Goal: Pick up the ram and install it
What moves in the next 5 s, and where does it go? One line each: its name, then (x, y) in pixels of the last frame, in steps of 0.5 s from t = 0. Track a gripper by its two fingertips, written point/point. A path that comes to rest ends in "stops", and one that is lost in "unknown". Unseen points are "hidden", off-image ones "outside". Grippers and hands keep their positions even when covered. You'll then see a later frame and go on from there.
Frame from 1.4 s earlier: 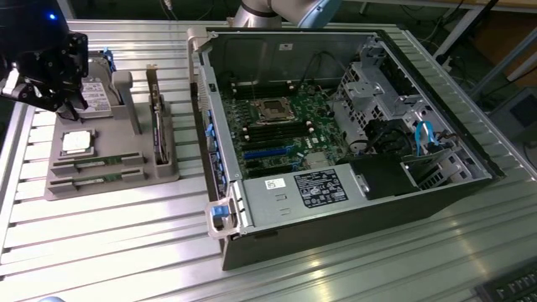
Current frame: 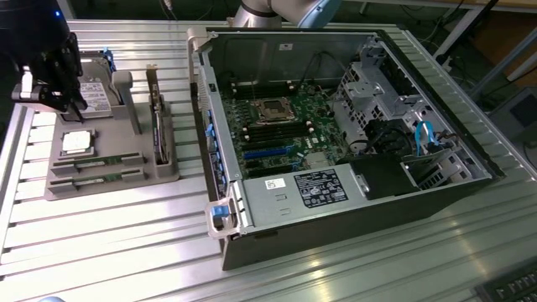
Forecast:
black robot gripper: (81, 122)/(86, 108) (82, 125)/(86, 111) (83, 127)/(86, 113) (84, 130)/(86, 116) (85, 135)/(87, 121) (86, 141)/(89, 127) (88, 146)/(90, 132) (89, 152)/(91, 138) (90, 155)/(92, 141) (91, 159)/(93, 145) (93, 163)/(94, 149)

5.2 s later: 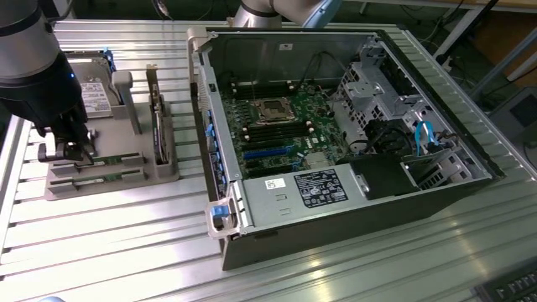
black robot gripper: (93, 164)/(94, 151) (94, 167)/(95, 153) (95, 169)/(96, 155) (96, 171)/(97, 156) (96, 173)/(97, 159) (98, 174)/(98, 160) (99, 176)/(99, 162) (101, 177)/(101, 163) (102, 177)/(102, 163) stops

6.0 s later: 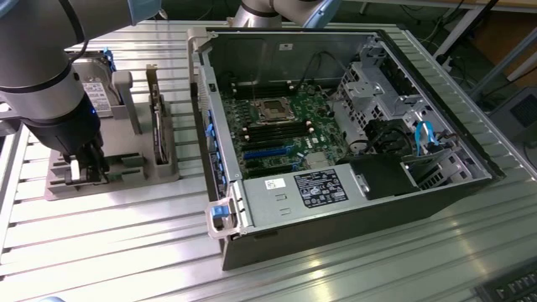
green RAM stick: (97, 180) (97, 180) (97, 180) (97, 180) (97, 179) (97, 179) (96, 178) (95, 177) (93, 174) (90, 170) (87, 166)
black robot gripper: (107, 182)/(107, 168) (107, 183)/(107, 169) (107, 184)/(107, 169) (107, 183)/(107, 171) (107, 181)/(107, 172) (107, 179)/(107, 174) (107, 178)/(107, 175) (106, 177)/(106, 174) (104, 174)/(104, 171) (101, 170)/(101, 167) (98, 166)/(98, 162)

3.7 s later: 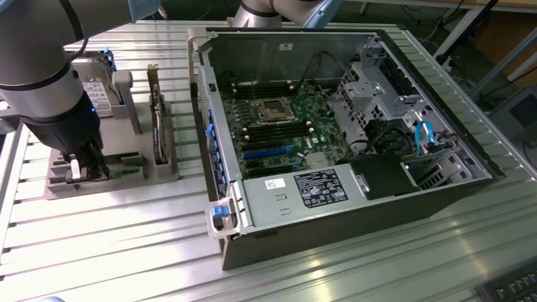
green RAM stick: (95, 177) (92, 173) (89, 169) (85, 164) (82, 160) (79, 156) (73, 147) (65, 137) (57, 126) (53, 120) (49, 114)
black robot gripper: (106, 177)/(106, 174) (103, 173)/(103, 169) (100, 168)/(100, 165) (97, 164)/(97, 160) (94, 159)/(94, 156) (91, 155)/(91, 152) (87, 146)/(87, 143) (81, 136)/(81, 132) (74, 124)/(74, 121) (70, 118)/(70, 115) (67, 112)/(67, 109)

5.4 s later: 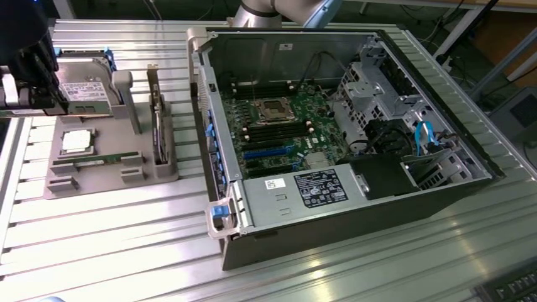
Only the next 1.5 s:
green RAM stick: (46, 109) (54, 106) (61, 102) (68, 99)
black robot gripper: (64, 107)/(64, 104) (71, 104)/(71, 101) (78, 100)/(78, 97) (85, 97)/(85, 94)

